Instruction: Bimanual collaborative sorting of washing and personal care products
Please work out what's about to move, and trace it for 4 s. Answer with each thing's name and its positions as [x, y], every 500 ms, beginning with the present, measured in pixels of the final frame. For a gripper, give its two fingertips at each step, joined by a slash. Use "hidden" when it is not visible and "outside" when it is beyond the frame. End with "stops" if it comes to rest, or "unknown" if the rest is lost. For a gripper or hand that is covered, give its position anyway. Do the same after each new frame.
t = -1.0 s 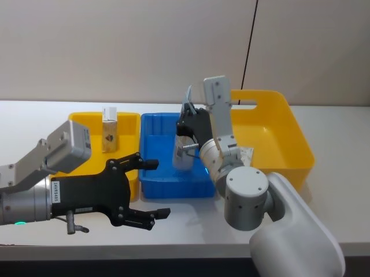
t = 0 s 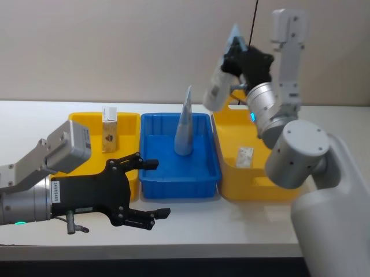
light blue and white squeeze tube: [224, 73] [255, 78] [278, 87] [272, 109] [265, 132] [263, 149] [265, 161] stops
robot's right gripper: [239, 37]/[240, 37] [273, 35]/[275, 35] [293, 54]/[295, 54] [286, 66]/[287, 66] [272, 75]/[274, 75] [259, 78]/[274, 77] [245, 74]/[276, 71] [232, 70]/[268, 66] [227, 77]/[264, 71]

